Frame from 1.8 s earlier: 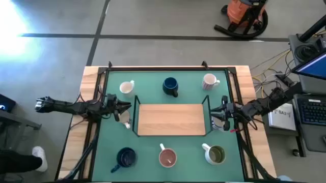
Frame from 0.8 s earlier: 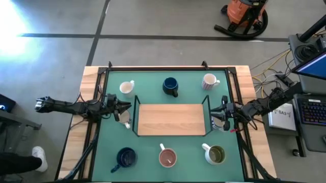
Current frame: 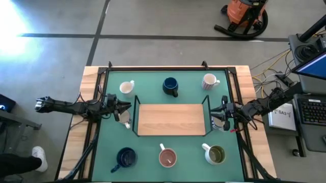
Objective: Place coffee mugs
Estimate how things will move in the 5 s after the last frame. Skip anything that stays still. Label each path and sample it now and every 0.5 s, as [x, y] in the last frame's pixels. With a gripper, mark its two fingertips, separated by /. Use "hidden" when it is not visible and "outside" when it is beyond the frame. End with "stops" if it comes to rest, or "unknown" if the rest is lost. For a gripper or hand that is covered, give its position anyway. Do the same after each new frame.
robot's left gripper: [131, 103]/[131, 105] [131, 103]/[131, 105] [131, 104]/[131, 105] [130, 99]/[130, 101] [128, 95]/[129, 97] [130, 98]/[130, 100] [130, 98]/[131, 101] [125, 92]/[126, 94] [127, 91]/[129, 94] [128, 93]/[129, 94] [132, 85]/[132, 85]

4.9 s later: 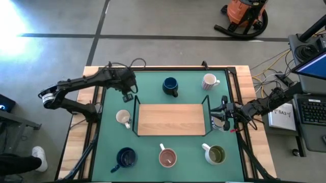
small white mug: hidden hidden [147, 96] hidden hidden hidden hidden [144, 108] stops
robot's left gripper: [130, 88]/[130, 88] [138, 83]/[138, 83] [146, 97]/[146, 98] [147, 111]/[147, 111] [145, 112]/[145, 112] [145, 113]/[145, 114] [148, 109]/[148, 113] [160, 101]/[160, 105] [167, 92]/[167, 95] [170, 86]/[170, 91] [169, 90]/[169, 91]

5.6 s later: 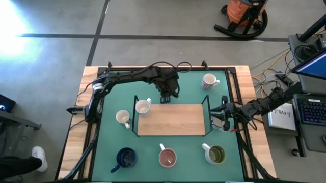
black mug with blue interior: [170, 87] [169, 100] [168, 107] [167, 110] [167, 113] [167, 112] [168, 108] [167, 109] stops
robot's left gripper: [169, 94]/[169, 94] [168, 107]/[168, 107] [168, 113]/[168, 113] [169, 113]/[169, 114] [160, 113]/[159, 115] [162, 112]/[161, 114] [164, 113]/[164, 113] [169, 113]/[170, 114] [171, 112]/[171, 113] [171, 112]/[172, 115] [164, 113]/[163, 116]

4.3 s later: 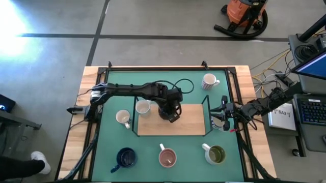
black mug with blue interior: [167, 111] [167, 111] [167, 111] [162, 109] [160, 108] stops
robot's left gripper: [172, 112]/[172, 113] [166, 112]/[165, 116] [163, 111]/[161, 115] [162, 113]/[162, 114] [161, 115]/[161, 115] [160, 116]/[160, 116] [159, 114]/[159, 115] [159, 114]/[159, 114] [160, 114]/[159, 116] [160, 114]/[160, 117] [163, 112]/[162, 114]

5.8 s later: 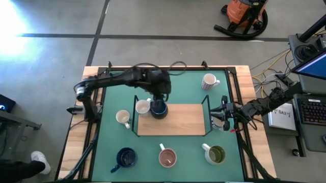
robot's left gripper: [165, 94]/[165, 96] [164, 88]/[164, 91] [162, 88]/[163, 90] [163, 88]/[163, 90] [163, 88]/[163, 90] [163, 87]/[163, 90] [163, 87]/[163, 90] [162, 88]/[163, 91] [162, 89]/[162, 92] [160, 91]/[160, 93] [159, 91]/[160, 94]
robot's right gripper: [209, 114]/[209, 112] [209, 114]/[209, 112] [209, 113]/[209, 111] [209, 111]/[209, 108] [216, 93]/[218, 91] [219, 88]/[221, 86] [217, 85]/[219, 84] [209, 84]/[212, 82] [209, 85]/[213, 83] [205, 81]/[209, 79] [201, 79]/[206, 77]

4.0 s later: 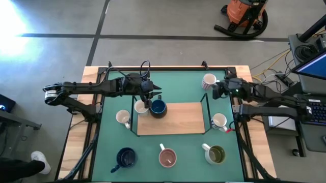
checker-patterned white mug: [210, 82] [210, 82] [210, 82] [209, 81] [205, 78] [201, 74] [197, 83] [196, 95] [196, 104] stops
robot's right gripper: [209, 85]/[213, 83] [205, 81]/[209, 79] [201, 79]/[206, 77] [200, 81]/[204, 78] [204, 80]/[204, 80] [199, 75]/[199, 75] [190, 90]/[190, 90] [193, 105]/[193, 105] [194, 108]/[194, 107] stops

